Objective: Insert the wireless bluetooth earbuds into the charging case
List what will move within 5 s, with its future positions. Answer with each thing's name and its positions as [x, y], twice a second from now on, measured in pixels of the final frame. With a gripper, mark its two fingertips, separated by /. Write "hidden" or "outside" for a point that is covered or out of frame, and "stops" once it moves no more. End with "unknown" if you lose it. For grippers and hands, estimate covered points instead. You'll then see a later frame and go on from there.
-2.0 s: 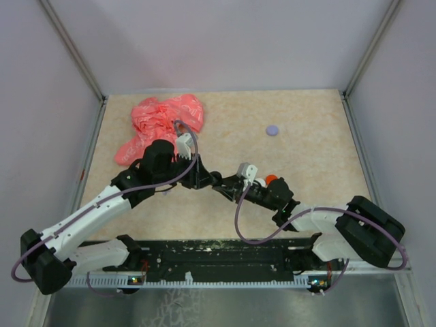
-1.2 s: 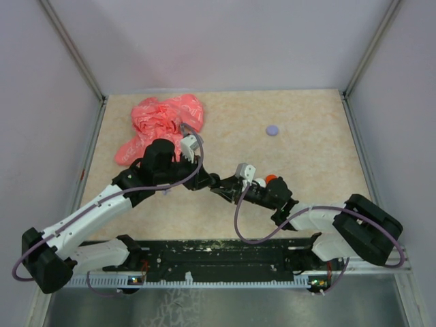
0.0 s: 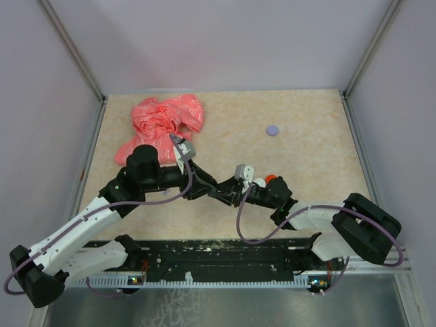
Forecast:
robot's left gripper: [213, 179]/[217, 189] [204, 183]/[210, 189] [207, 183]/[213, 188] [209, 183]/[214, 188] [212, 184]/[215, 189] [214, 185]/[216, 190] [215, 185]/[217, 191] [210, 178]/[215, 189] [196, 166]/[206, 176] [204, 178]/[211, 187] [209, 182]/[215, 190]

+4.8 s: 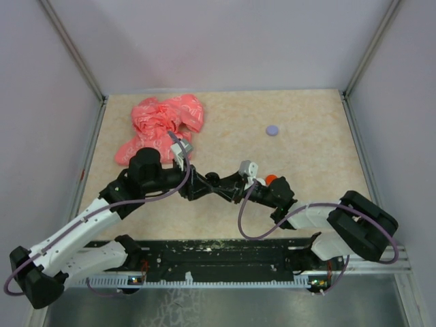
robot's left gripper: [207, 181]/[215, 189] [210, 185]/[215, 193] [212, 185]/[217, 192] [205, 181]/[213, 190] [209, 181]/[217, 189] [212, 181]/[219, 189] [211, 182]/[218, 191] [212, 183]/[218, 193] [210, 181]/[216, 193] [204, 175]/[212, 187] [194, 168]/[204, 180]

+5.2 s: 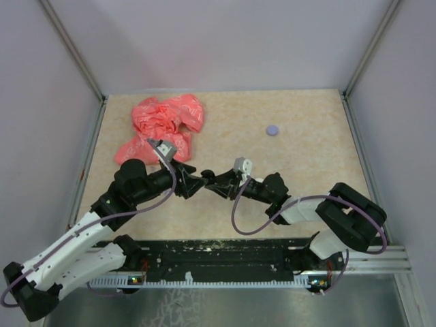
black round charging case: [208, 176] [208, 175] [207, 176] [219, 178] [225, 180] [226, 181] stops
robot's left gripper: [197, 170]/[208, 180] [205, 175]/[212, 182] [204, 173]/[209, 178] [183, 173]/[193, 174] [170, 184]/[182, 183] [174, 178]/[182, 177] [174, 179]/[181, 178] [175, 178]/[180, 177] [176, 177]/[179, 177] [182, 174]/[184, 174] [192, 175]/[194, 176]
robot's right gripper: [205, 183]/[207, 179] [206, 182]/[207, 178] [204, 183]/[205, 179] [217, 185]/[218, 181] [224, 187]/[226, 184] stops

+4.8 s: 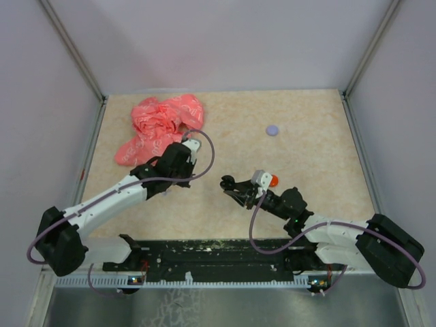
black round charging case: [228, 183] [227, 184] [225, 185] [224, 186] [223, 187] [223, 187] [223, 187] [224, 185] [223, 185] [221, 186] [218, 186]
robot's left gripper: [188, 175]/[191, 176] [196, 173]/[197, 175] [207, 179]/[207, 182] [216, 186]/[216, 188] [217, 184]/[217, 186] [219, 188]/[219, 190] [221, 189]/[219, 195] [221, 185]/[218, 199] [213, 175]/[218, 200] [216, 172]/[220, 197] [222, 183]/[221, 206]
robot's right gripper: [225, 188]/[227, 184] [225, 189]/[227, 185] [224, 192]/[225, 188] [222, 192]/[224, 188] [221, 192]/[222, 189] [221, 193]/[222, 189] [221, 193]/[222, 190] [221, 191]/[223, 187] [222, 189]/[223, 185] [219, 194]/[220, 190] [216, 191]/[217, 187]

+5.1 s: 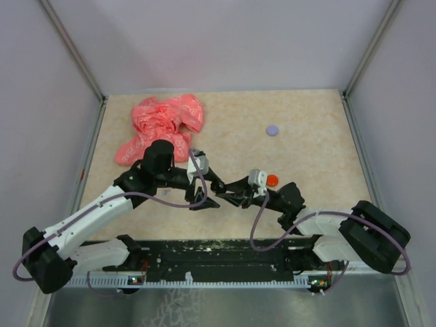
black round charging case: [217, 187] [224, 185] [244, 190] [258, 193] [262, 190] stops
robot's left gripper: [222, 183]/[220, 206] [214, 175]/[217, 198] [185, 147]/[203, 163] [172, 146]/[193, 157] [169, 146]/[191, 155] [164, 146]/[186, 154] [156, 145]/[179, 150] stops
robot's right gripper: [216, 190]/[217, 186] [222, 186]/[224, 182] [243, 197]/[246, 196] [264, 202]/[267, 203] [258, 192]/[262, 194] [255, 192]/[268, 196] [260, 170]/[277, 171] [265, 147]/[282, 149] [263, 136]/[279, 135] [263, 131]/[277, 127] [260, 137]/[272, 133]

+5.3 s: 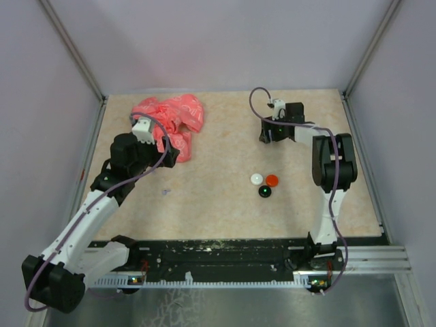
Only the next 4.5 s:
lilac round charging case: [271, 132] [270, 134] hidden hidden [218, 155] [212, 156] [201, 158] [198, 162] [199, 165] [200, 169]
robot's left gripper: [156, 147]/[178, 150] [156, 147]/[177, 150] [157, 148]/[177, 150] [160, 147]/[180, 150] [170, 146]/[187, 150] [185, 155]/[197, 158] [192, 160]/[199, 162] [196, 162]/[197, 163] [196, 164]/[196, 164] [199, 169]/[199, 170]
robot's right gripper: [259, 140]/[271, 137] [260, 141]/[272, 137] [261, 140]/[269, 136] [254, 148]/[262, 144] [225, 154]/[233, 148] [205, 164]/[213, 156] [198, 164]/[205, 155] [194, 168]/[201, 159] [199, 174]/[207, 160] [208, 179]/[213, 166]

